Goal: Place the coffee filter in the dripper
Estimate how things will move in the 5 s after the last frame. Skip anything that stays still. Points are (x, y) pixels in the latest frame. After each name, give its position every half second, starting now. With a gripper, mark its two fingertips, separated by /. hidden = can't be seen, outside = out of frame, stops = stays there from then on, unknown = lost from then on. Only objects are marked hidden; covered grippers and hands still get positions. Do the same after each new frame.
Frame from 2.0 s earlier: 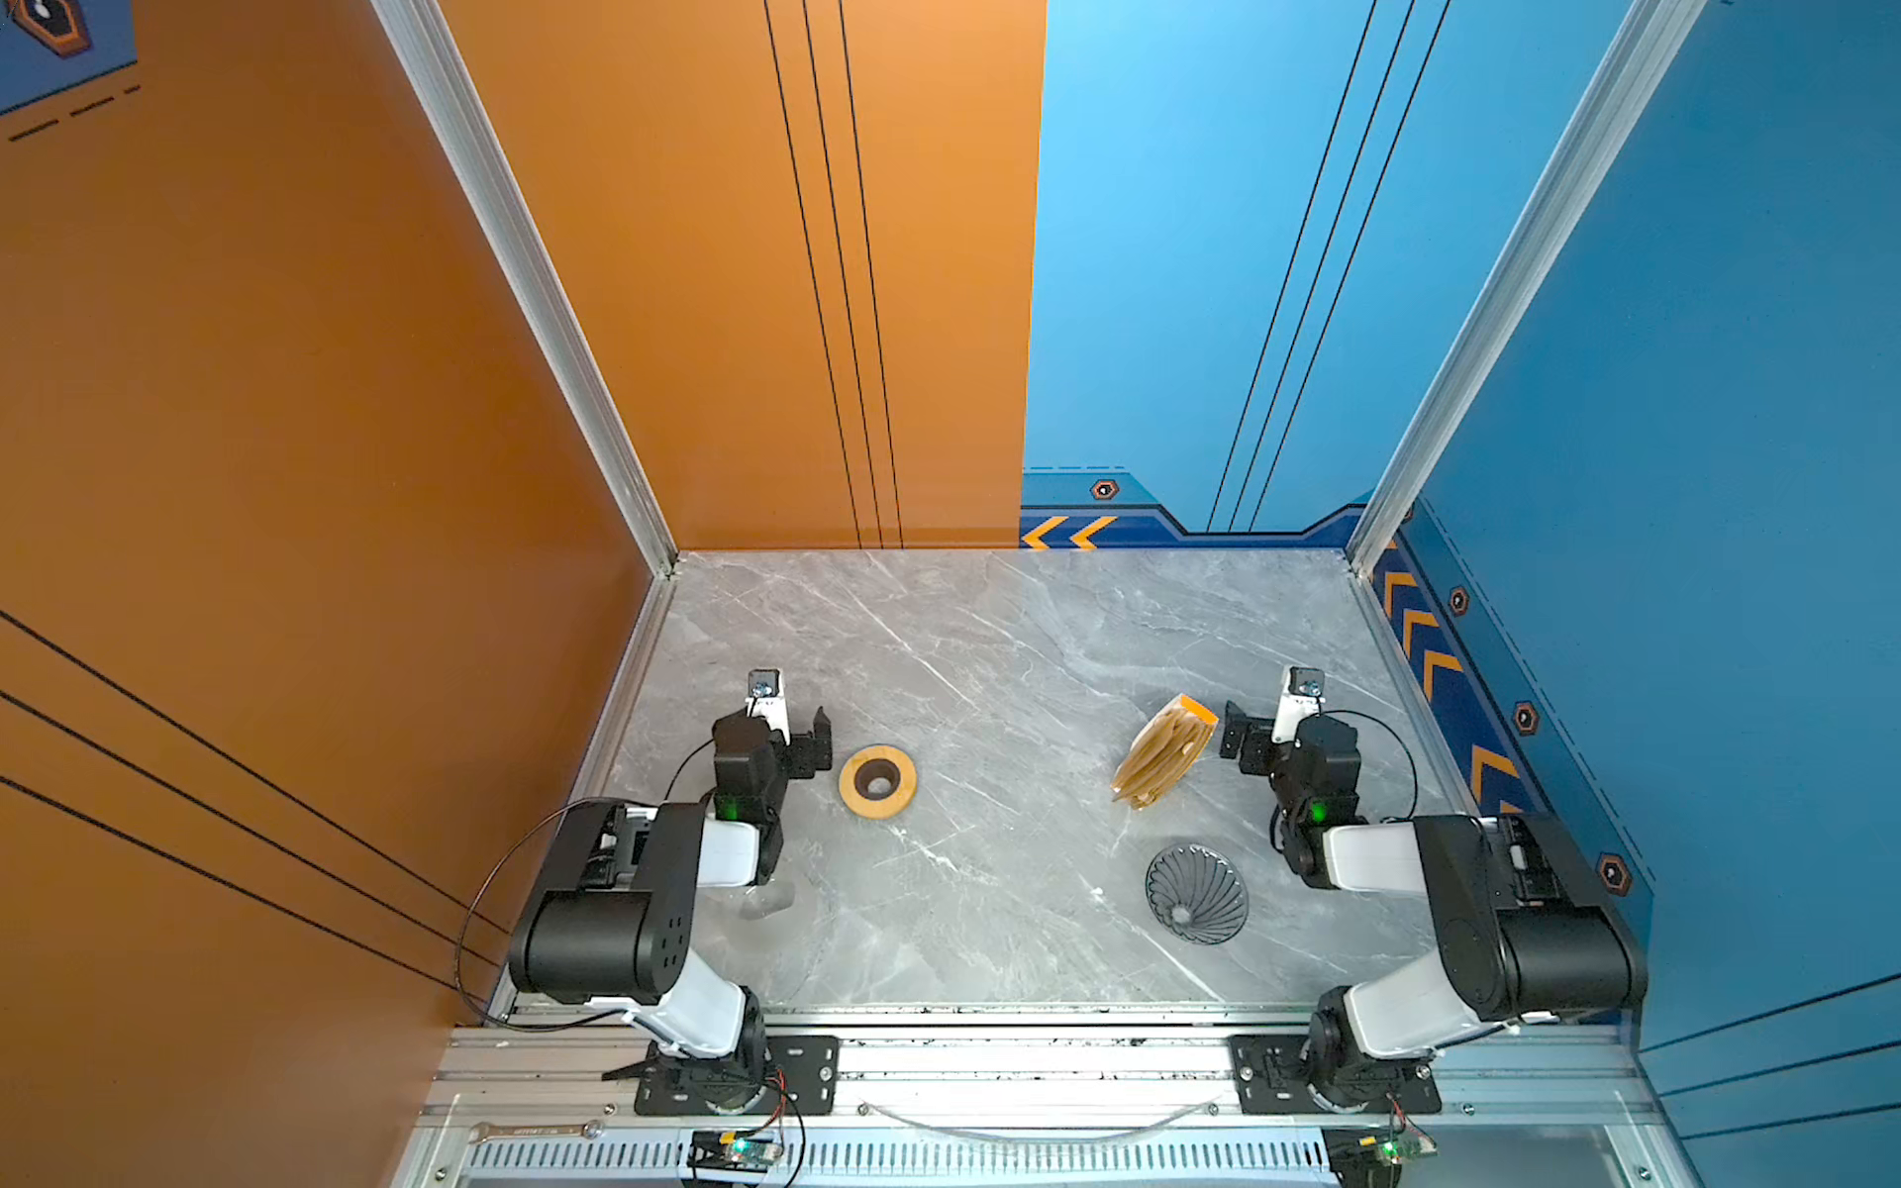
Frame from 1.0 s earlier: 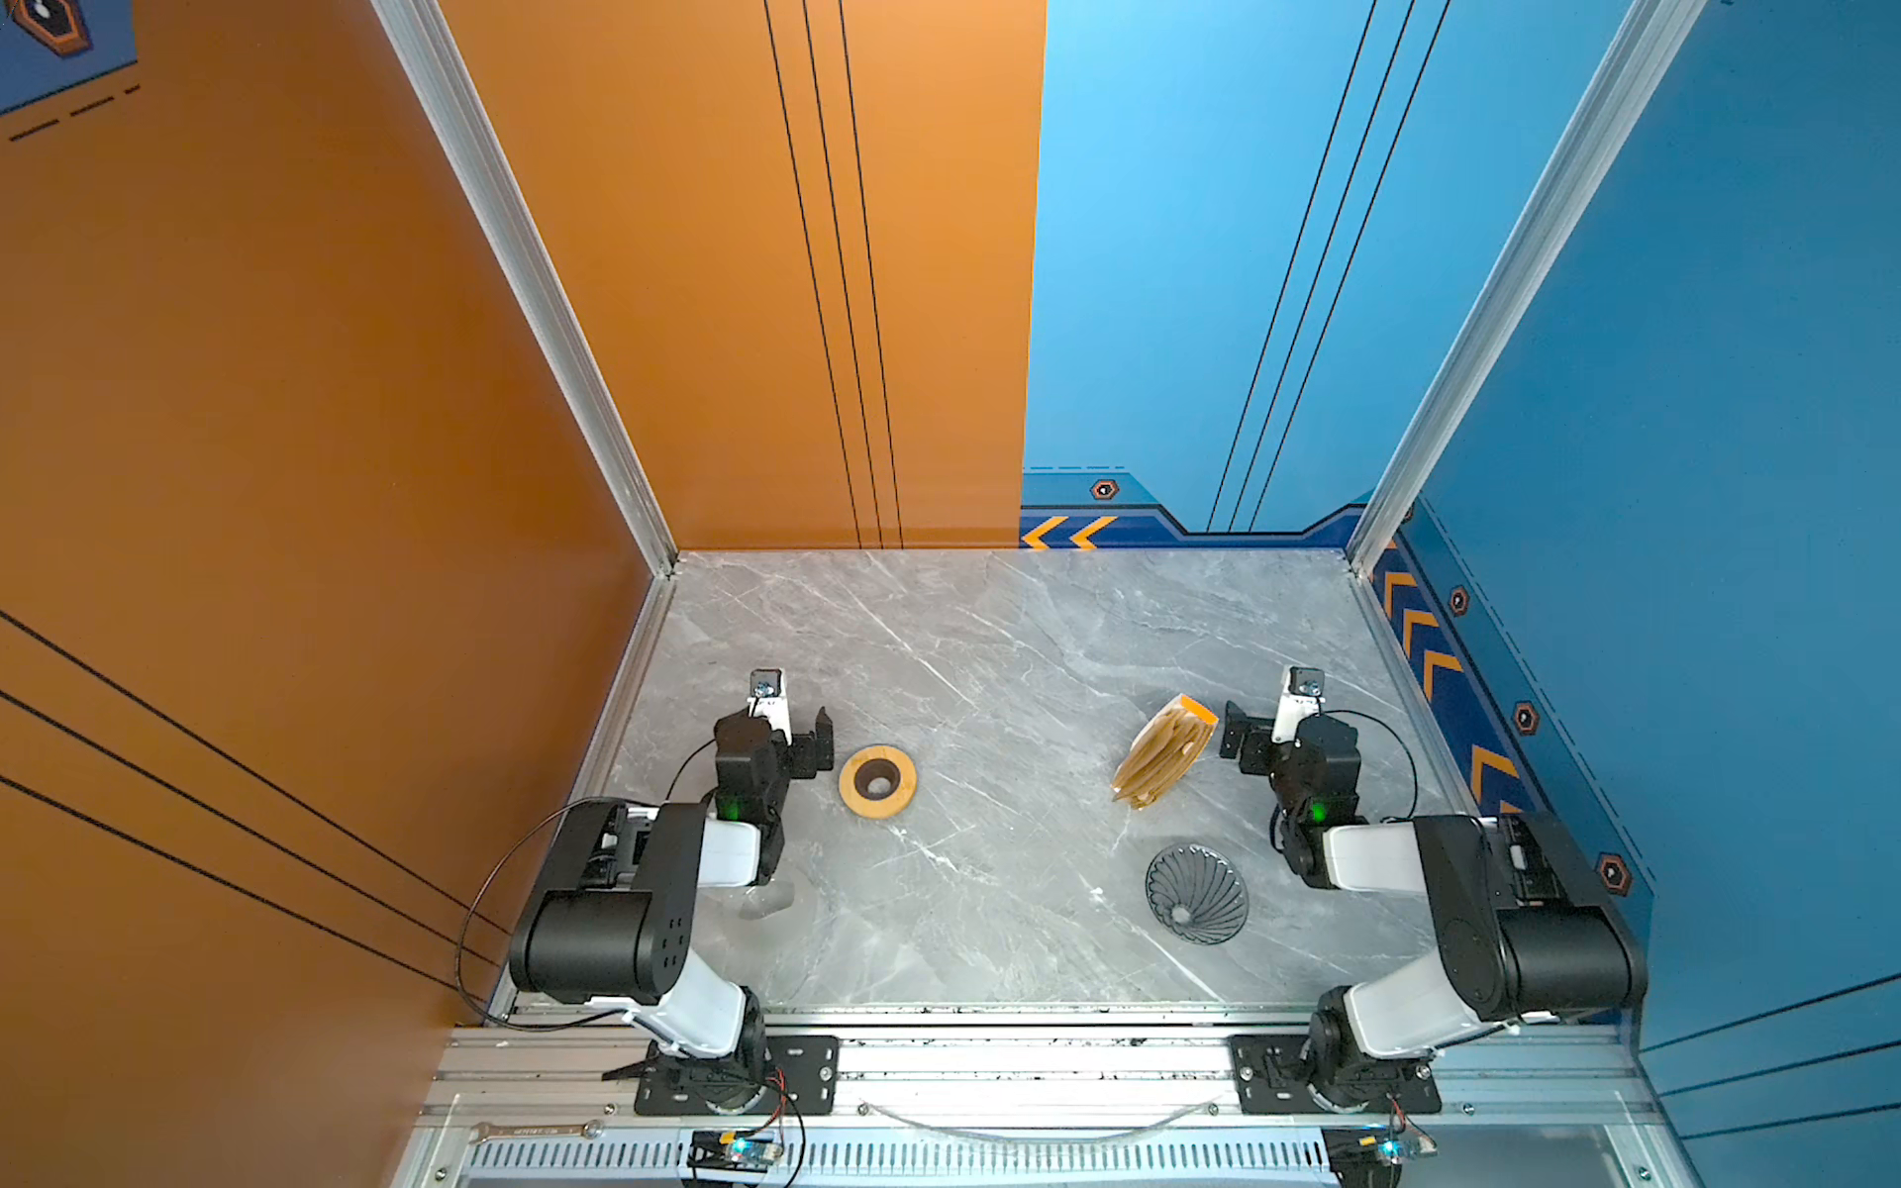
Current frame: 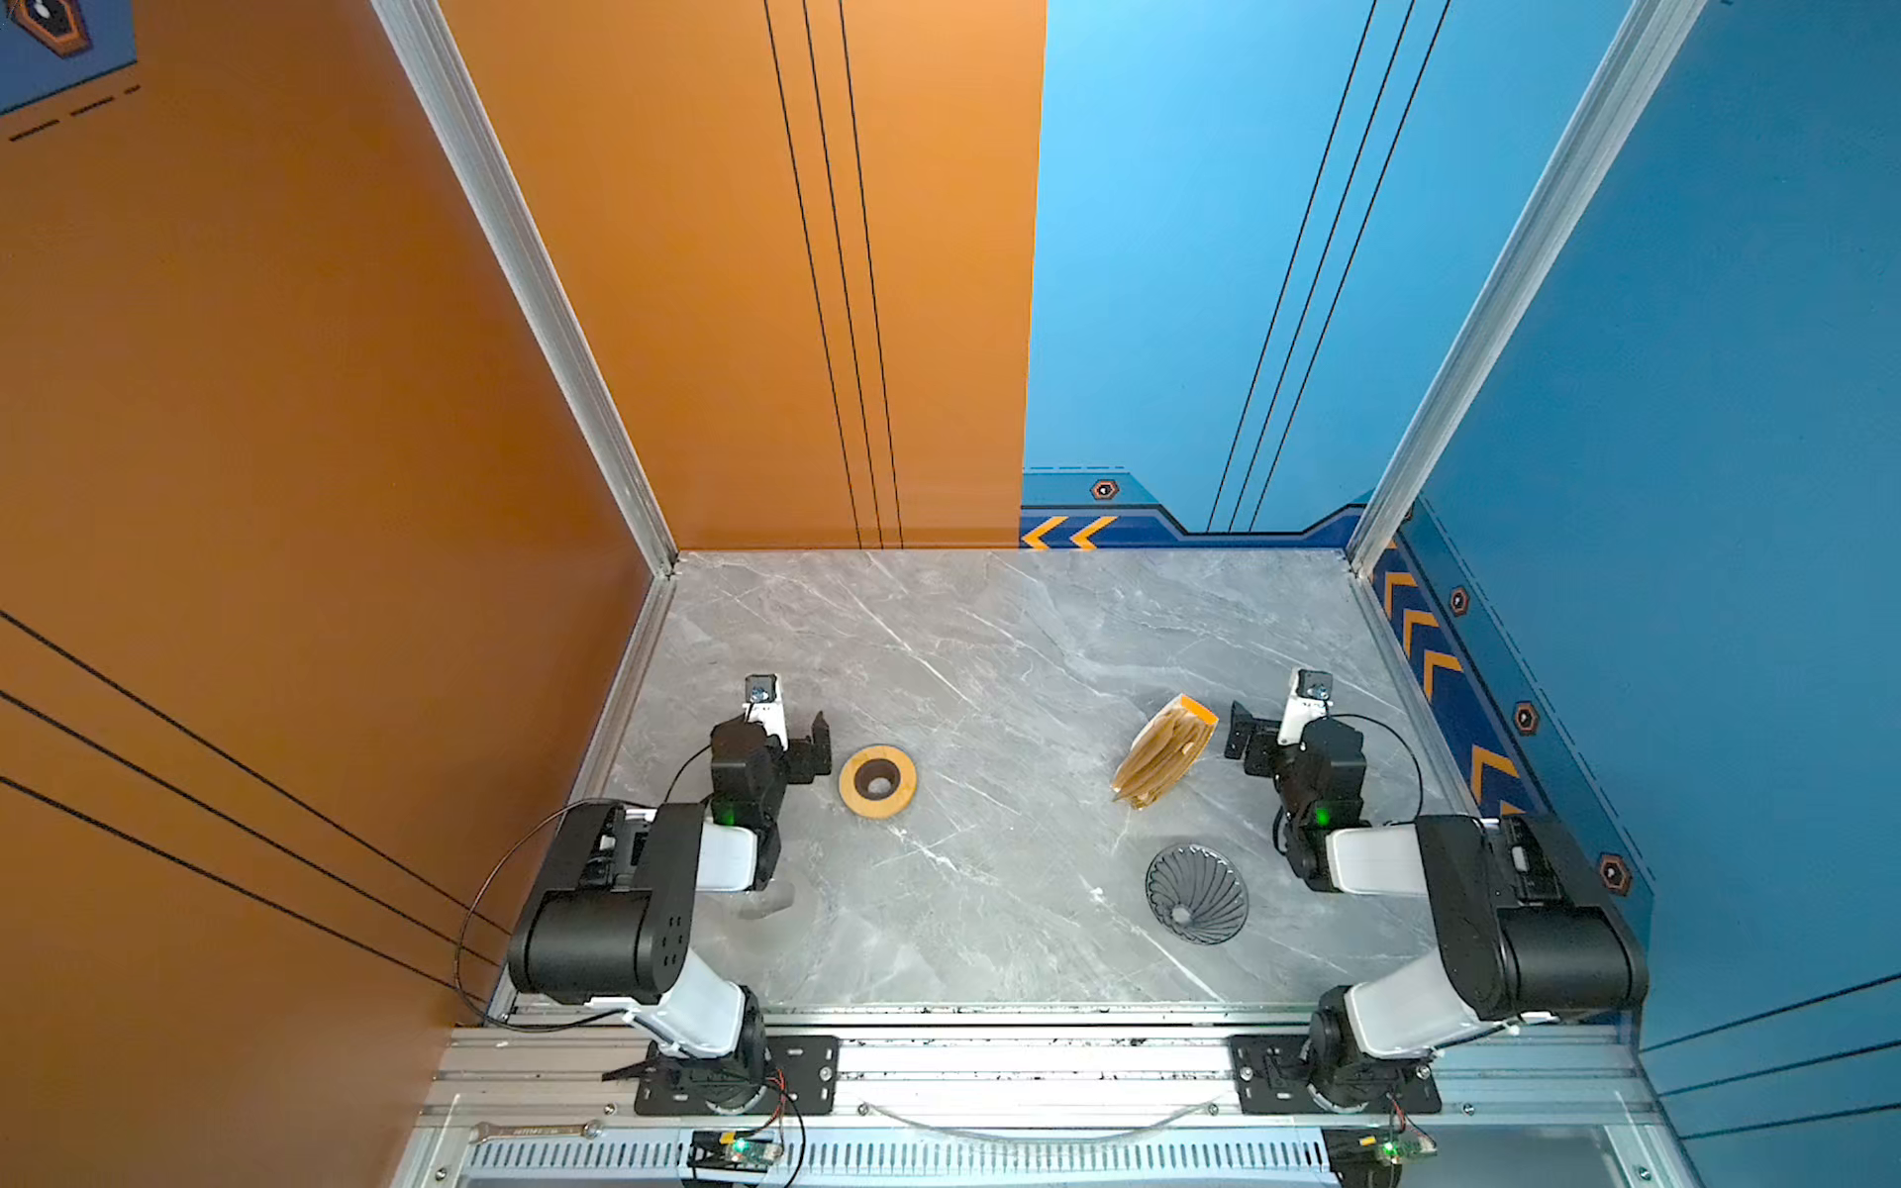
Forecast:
clear glass carafe: (757, 885) (757, 885) (757, 885) (757, 885) (757, 885) (757, 885) (757, 885) (757, 885) (761, 883) (779, 869) (787, 859)
robot's left gripper: (750, 717)/(820, 716) (745, 713)/(816, 711) (727, 695)/(801, 687) (731, 690)/(808, 673) (719, 781)/(800, 752) (721, 868)/(803, 829) (707, 890)/(789, 845) (710, 908)/(790, 861) (726, 911)/(803, 863) (768, 892)/(837, 840) (739, 868)/(814, 825)
robot's right gripper: (1239, 706)/(1312, 715) (1239, 707)/(1313, 716) (1243, 686)/(1319, 696) (1237, 649)/(1310, 665) (1136, 695)/(1201, 694) (1078, 737)/(1139, 722) stops

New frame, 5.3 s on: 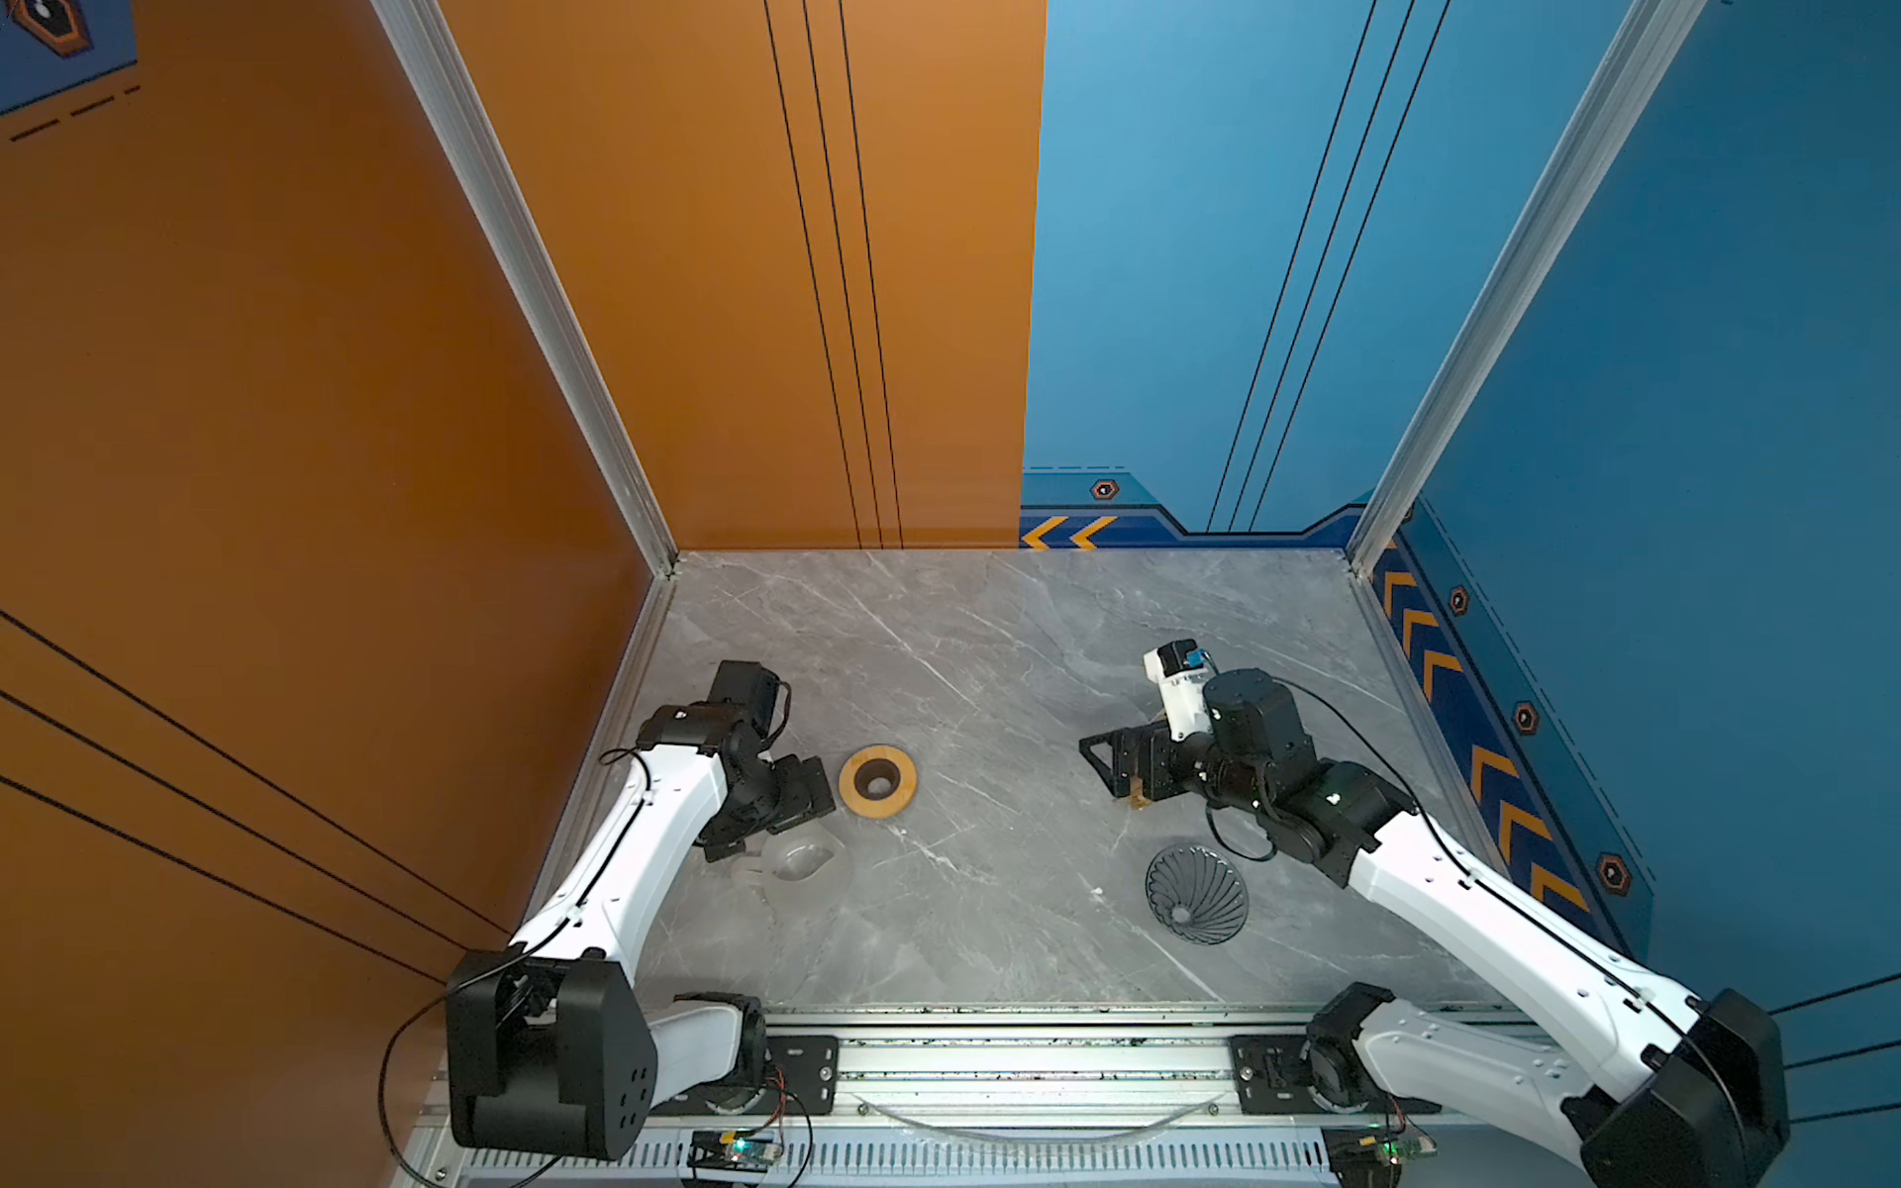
clear glass carafe: (793, 852) (810, 851) (854, 849) (931, 831) (956, 820) (956, 820) (956, 820) (956, 820) (965, 822) (981, 831) (988, 835)
robot's left gripper: (746, 843)/(823, 810) (765, 851)/(840, 819) (819, 863)/(893, 835) (916, 820)/(984, 794) (875, 771)/(946, 767) (870, 795)/(928, 828) (893, 826)/(930, 862) (904, 819)/(935, 859) (924, 836)/(947, 868) (947, 864)/(961, 883) (948, 874)/(959, 887)

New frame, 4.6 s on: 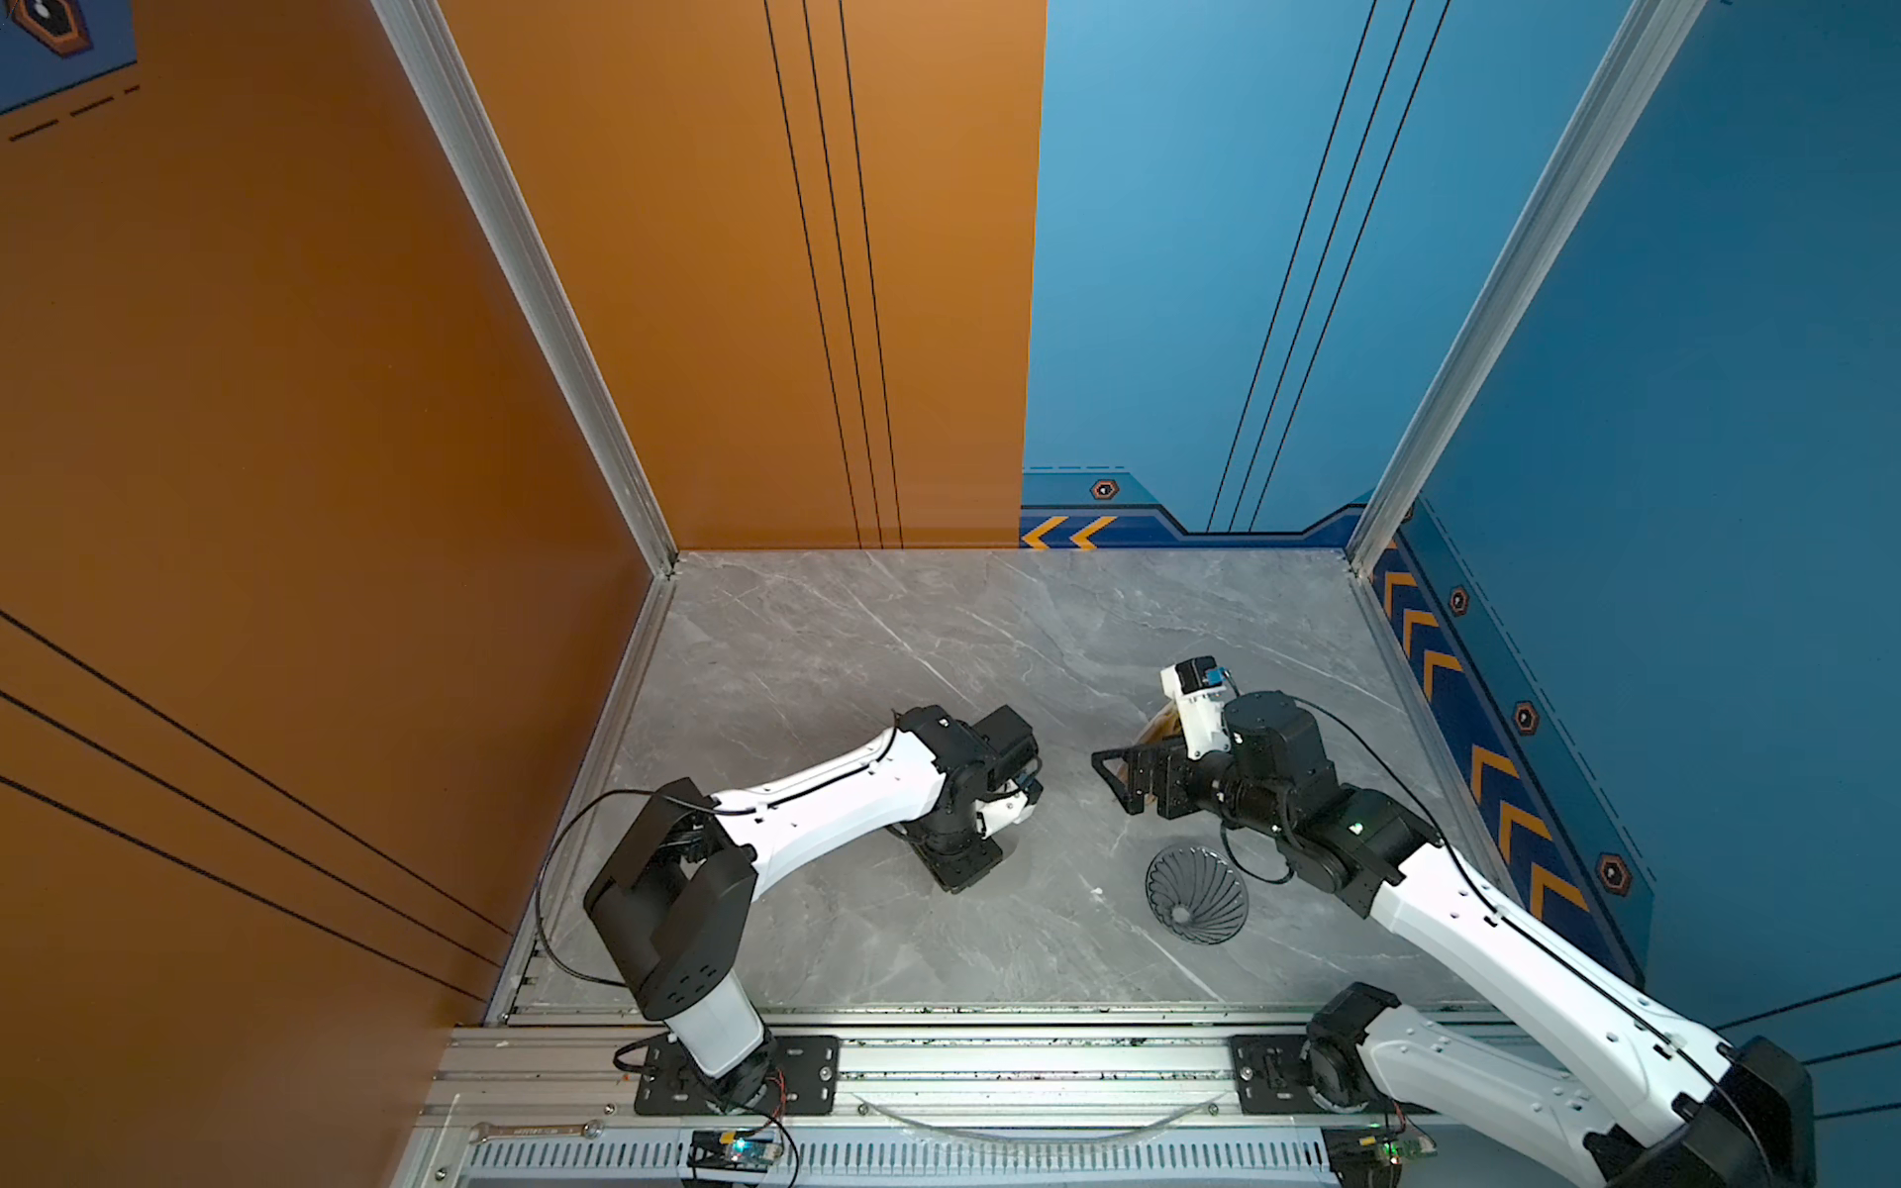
clear glass carafe: (986, 835) (989, 835) (1019, 814) (1025, 796) (1025, 785) stops
robot's left gripper: (949, 868)/(962, 886) (949, 874)/(959, 886) (979, 848)/(989, 859) (979, 830)/(989, 841) (981, 815)/(995, 829) (975, 803)/(996, 824) (951, 794)/(979, 811) (874, 779)/(906, 773) (827, 791)/(849, 766) stops
robot's right gripper: (1097, 759)/(1161, 745) (1098, 760)/(1162, 746) (1099, 759)/(1162, 745) (1103, 756)/(1168, 744) (1105, 759)/(1170, 747) (1108, 758)/(1173, 746) (1118, 746)/(1185, 740) (1100, 772)/(1170, 763) (1068, 796)/(1139, 781) stops

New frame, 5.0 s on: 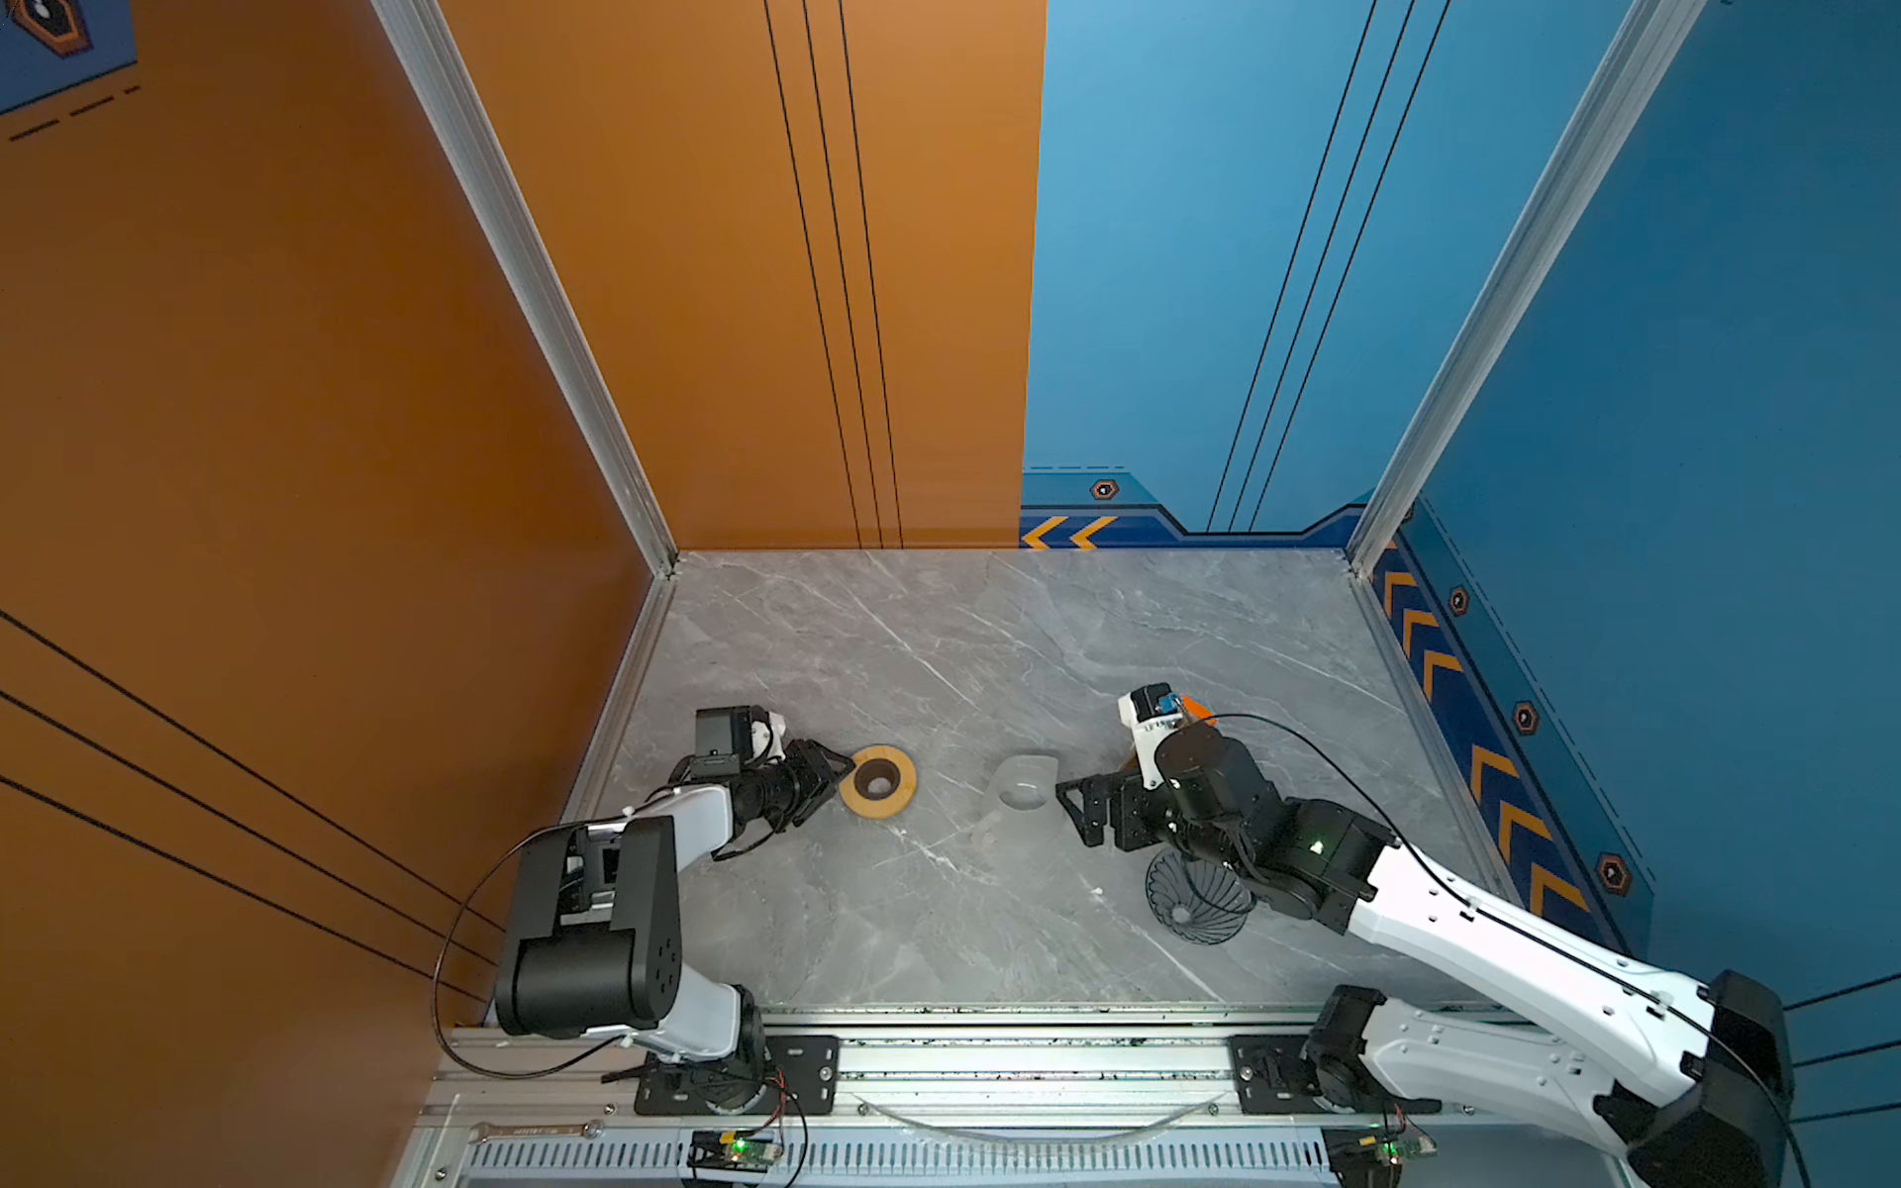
wooden ring holder: (876, 781) (876, 781) (881, 779) (887, 776) (891, 770) (903, 760) (949, 736) (998, 744) (1022, 741) (1026, 752) (1029, 764)
robot's left gripper: (835, 788)/(854, 764) (844, 792)/(864, 768) (857, 783)/(872, 763) (868, 776)/(879, 762) (873, 767)/(878, 760) (879, 754)/(884, 748) (927, 723)/(931, 717) (975, 734)/(979, 730) (1002, 728)/(1006, 724) (1008, 745)/(1011, 740) (1010, 758)/(1014, 753)

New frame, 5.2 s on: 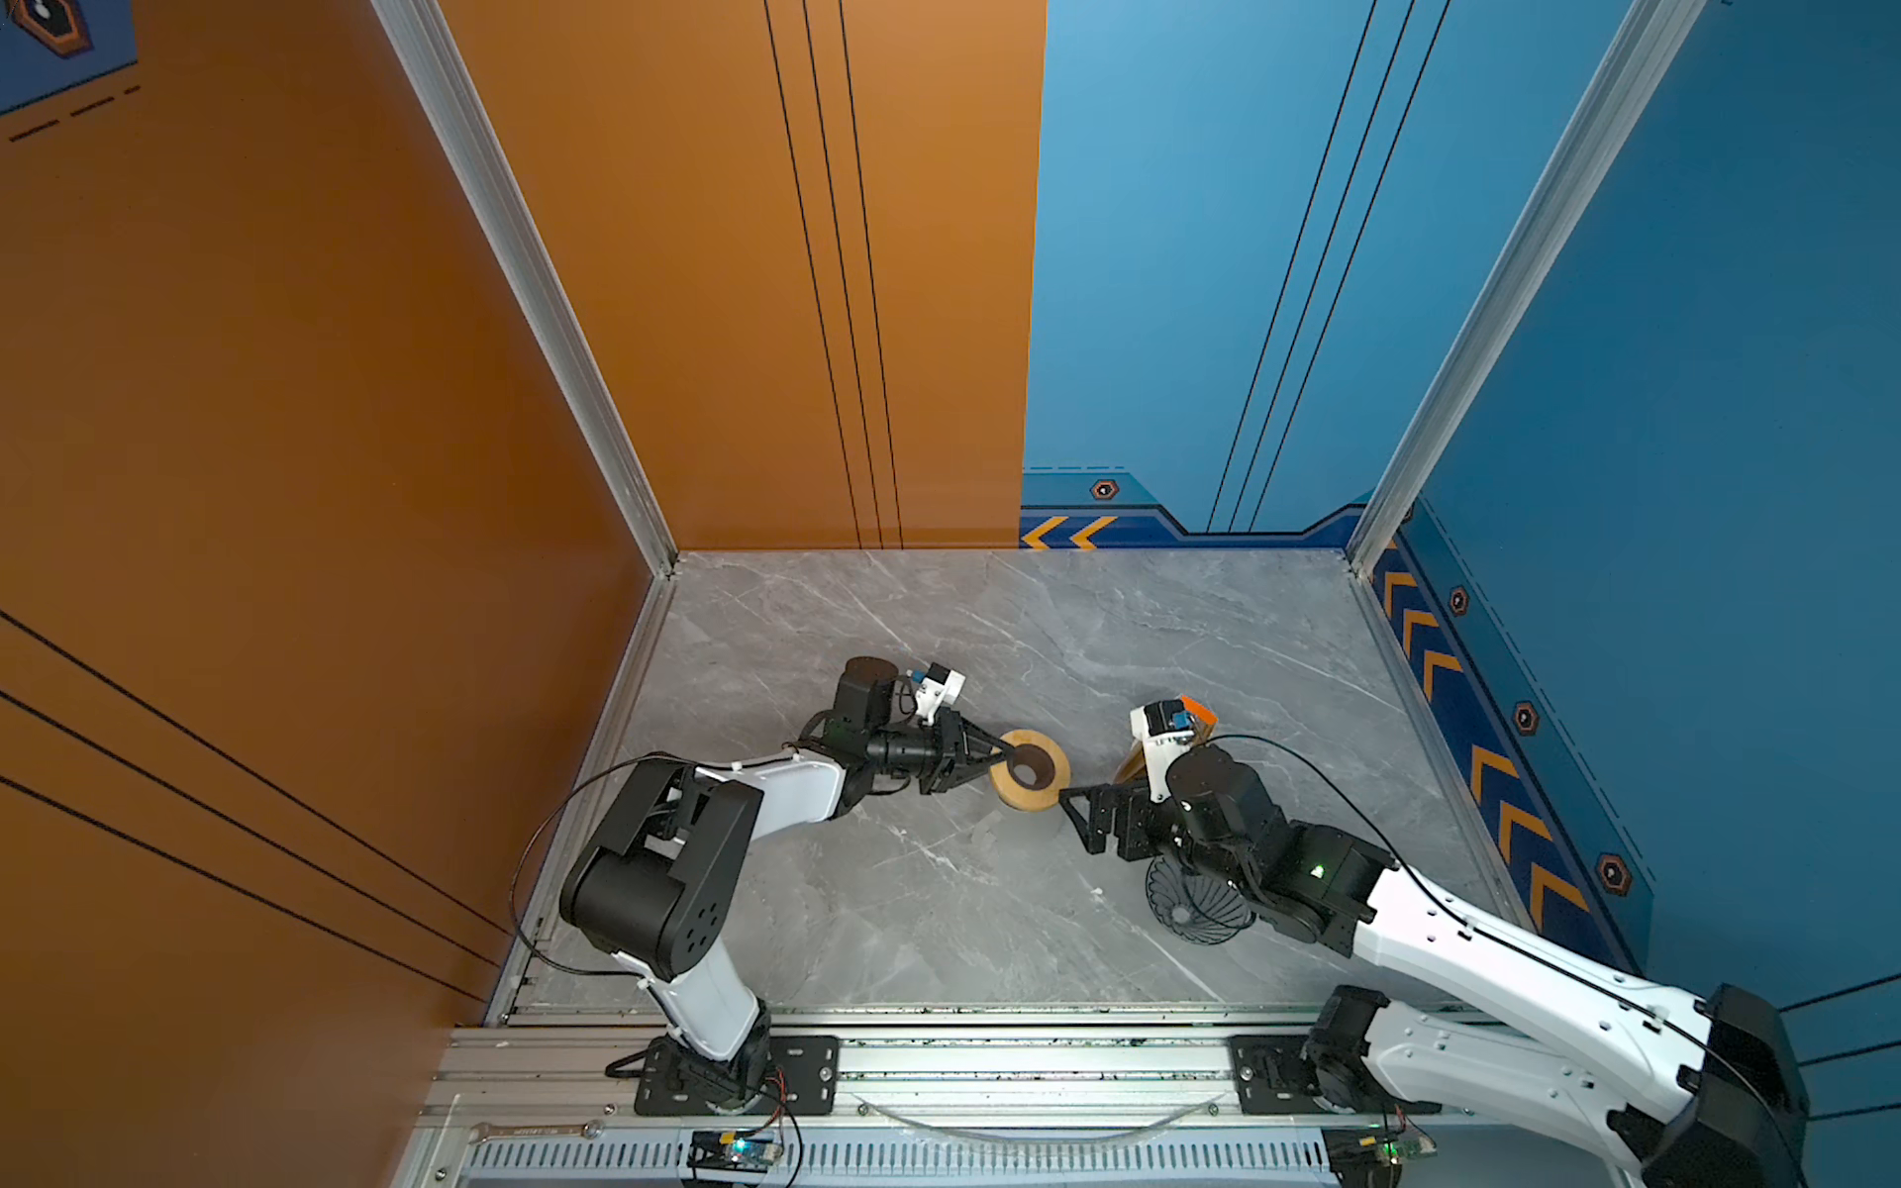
robot's left gripper: (1010, 759)/(1014, 753) (1005, 772)/(1011, 765) (975, 776)/(991, 762) (949, 737)/(973, 734) (967, 685)/(998, 696) (968, 696)/(1006, 718) (960, 688)/(1013, 719) stops
robot's right gripper: (1065, 795)/(1133, 785) (1065, 796)/(1132, 786) (1062, 799)/(1130, 788) (1069, 791)/(1127, 782) (1063, 787)/(1117, 786) (1062, 793)/(1104, 795) (1054, 790)/(1092, 792) (1044, 781)/(1074, 781) stops

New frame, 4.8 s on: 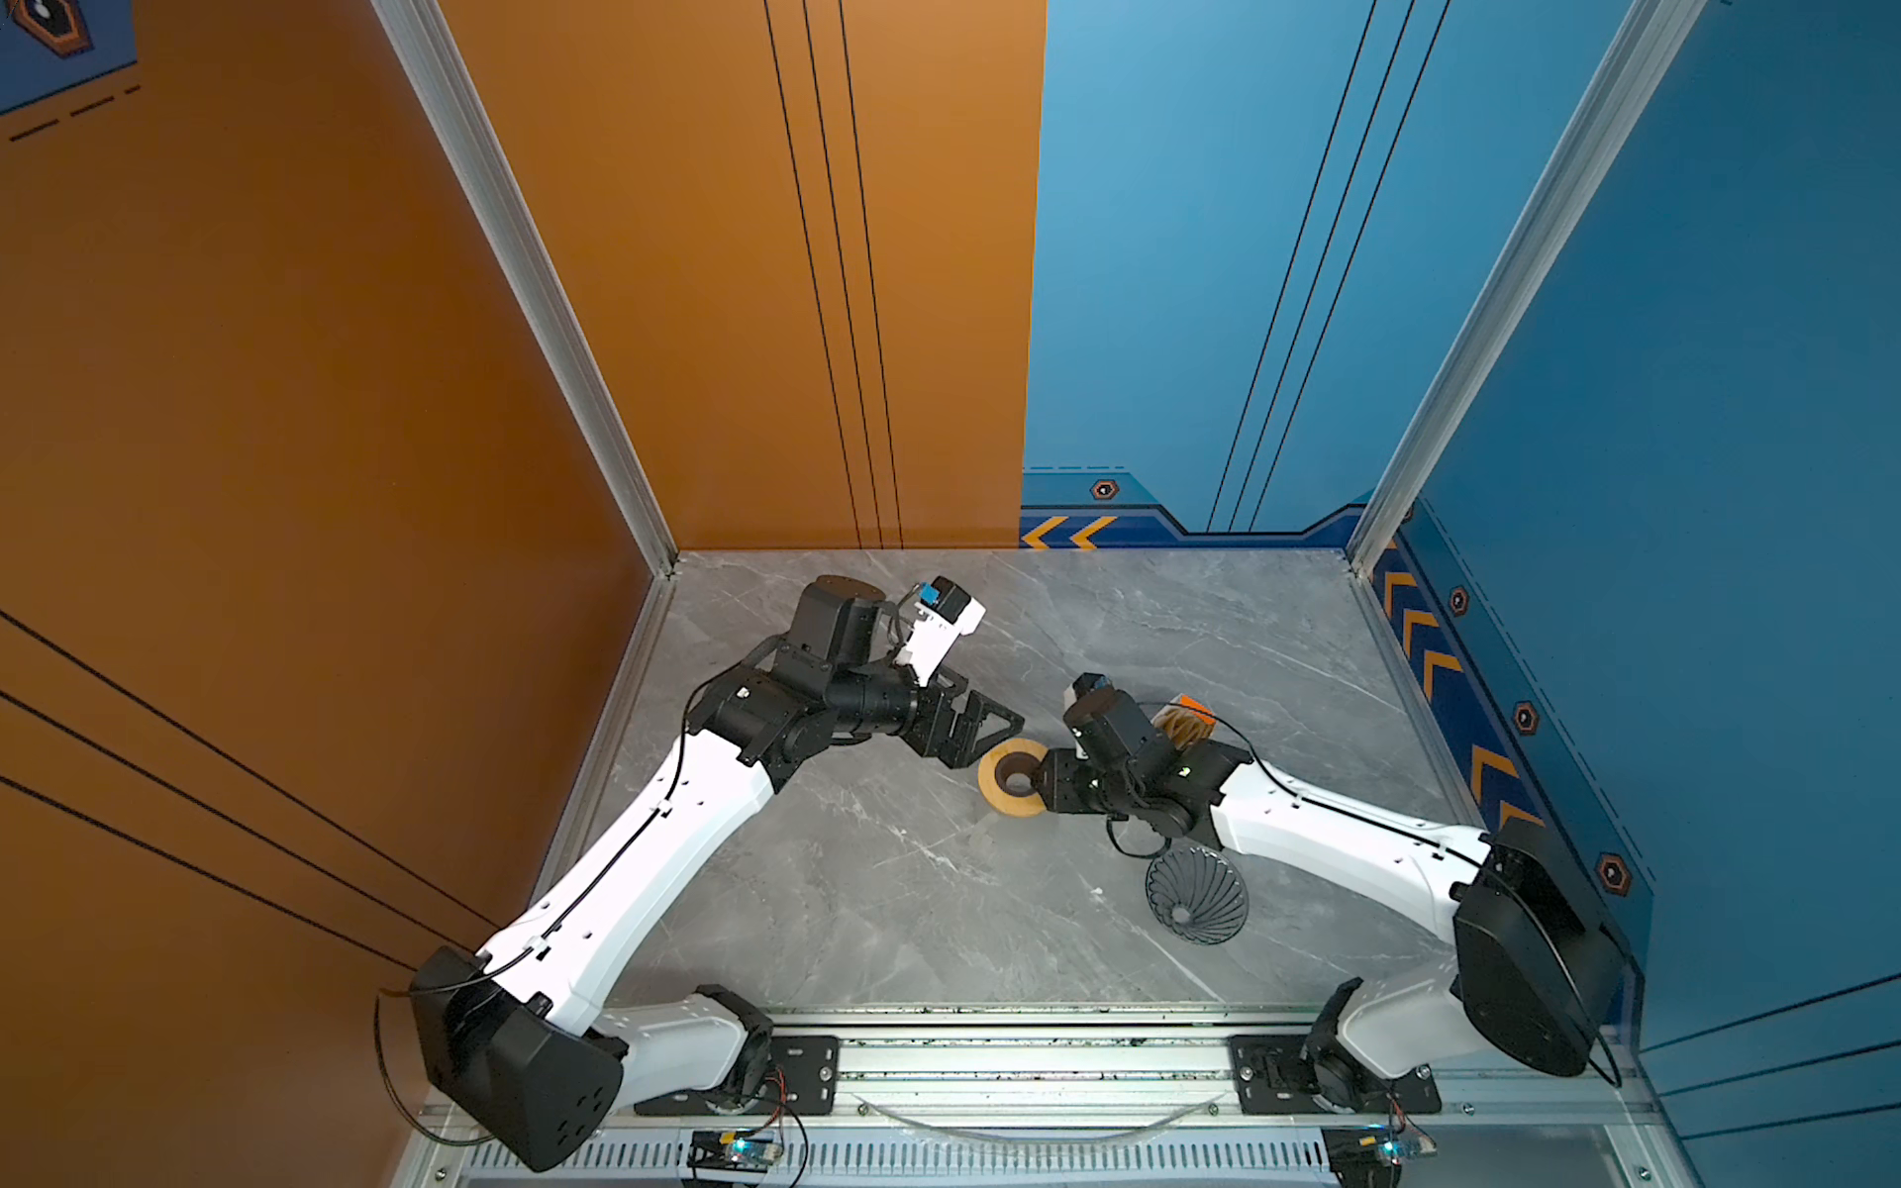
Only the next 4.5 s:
robot's left gripper: (969, 687)/(1020, 725) (969, 687)/(1020, 725) (970, 686)/(1021, 725) (1031, 662)/(1076, 702) (1054, 694)/(1092, 734) stops
robot's right gripper: (1036, 778)/(1064, 779) (1036, 778)/(1064, 779) (1050, 757)/(1085, 758) (1140, 782)/(1181, 783) (1194, 835)/(1242, 843) (1223, 861)/(1270, 882) (1202, 882)/(1242, 901) (1198, 882)/(1220, 893) stops

